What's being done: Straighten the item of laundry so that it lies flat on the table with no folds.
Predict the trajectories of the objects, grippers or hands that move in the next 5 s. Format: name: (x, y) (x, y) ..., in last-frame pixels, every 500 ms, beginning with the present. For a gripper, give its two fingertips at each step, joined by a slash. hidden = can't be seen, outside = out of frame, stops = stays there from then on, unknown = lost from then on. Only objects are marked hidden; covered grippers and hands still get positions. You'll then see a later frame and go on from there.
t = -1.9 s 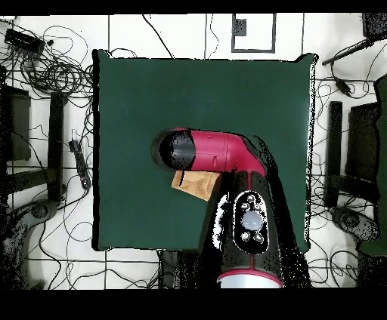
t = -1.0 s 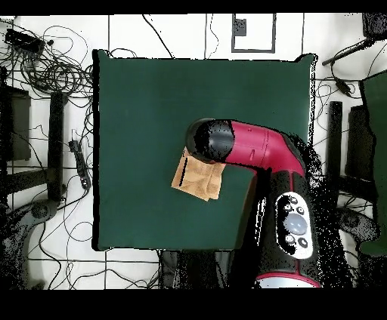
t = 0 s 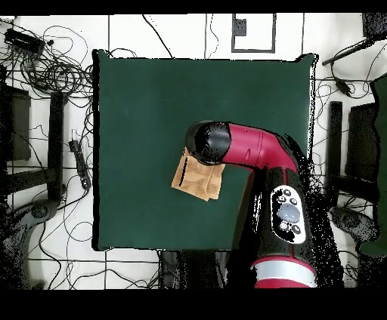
gripper: (209, 139)/(222, 140) (208, 141)/(221, 141) (207, 144)/(220, 144) (204, 151)/(216, 151) (202, 155)/(214, 155) (200, 152)/(212, 152) (190, 144)/(202, 143) (189, 133)/(203, 132) (195, 131)/(208, 131) (214, 129)/(228, 130) (215, 129)/(229, 130)

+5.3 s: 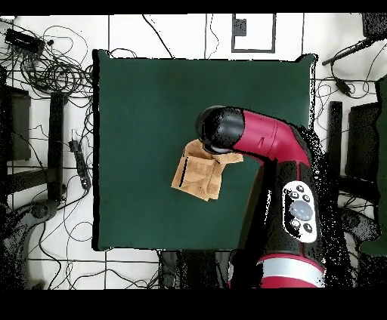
gripper: (215, 129)/(228, 130) (213, 129)/(226, 130) (212, 131)/(225, 132) (212, 129)/(226, 130) (214, 120)/(228, 121) (217, 111)/(232, 113) (218, 109)/(233, 110) (218, 109)/(233, 111) (220, 120)/(234, 122) (217, 126)/(231, 128) (215, 131)/(228, 133)

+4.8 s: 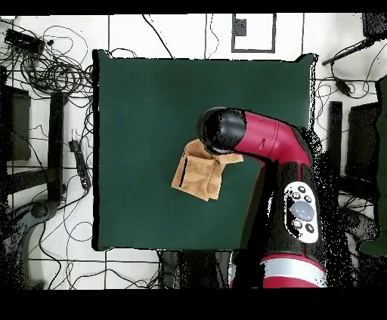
gripper: (216, 129)/(229, 131) (214, 133)/(227, 134) (212, 138)/(224, 140) (210, 142)/(222, 143) (210, 144)/(222, 145) (210, 145)/(222, 145) (213, 154)/(225, 154) (211, 162)/(223, 162) (212, 162)/(224, 163) (211, 164)/(223, 164) (209, 163)/(220, 163)

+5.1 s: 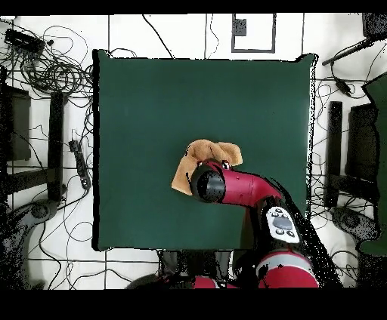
tan towel: (205, 168) (205, 168) (205, 168) (205, 167) (206, 164) (207, 160) (208, 155) (208, 146) (209, 140) (209, 136) (209, 131)
gripper: (208, 163)/(220, 163) (207, 161)/(219, 161) (207, 160)/(219, 160) (207, 159)/(218, 159) (208, 149)/(219, 148) (208, 146)/(219, 145) (209, 139)/(221, 138) (210, 129)/(221, 128) (210, 124)/(221, 123) (210, 121)/(221, 119) (210, 116)/(222, 115)

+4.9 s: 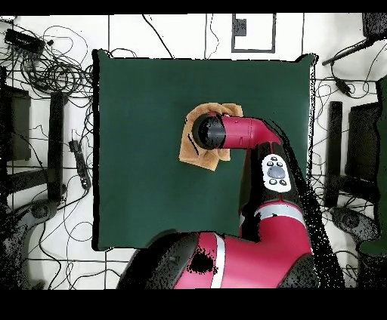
tan towel: (209, 134) (210, 123) (210, 118) stops
gripper: (210, 118)/(222, 116) (210, 106)/(221, 105) (211, 100)/(222, 99) (210, 100)/(222, 99) (207, 100)/(219, 98) (203, 87)/(217, 86) (202, 82)/(216, 82) (206, 85)/(219, 84) (212, 88)/(225, 89) (210, 94)/(223, 94) (210, 97)/(222, 97)

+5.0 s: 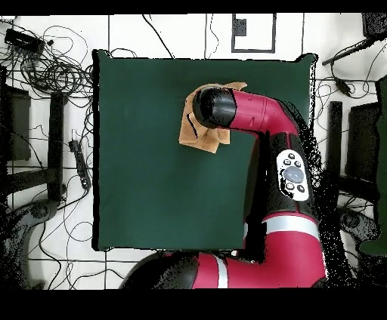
gripper: (209, 96)/(222, 96) (211, 99)/(224, 99) (220, 101)/(232, 102) (222, 101)/(235, 102) (222, 101)/(235, 102) (222, 102)/(234, 103) (223, 105)/(235, 106) (223, 105)/(235, 106) (223, 105)/(235, 106) (221, 108)/(233, 109) (217, 113)/(229, 113)

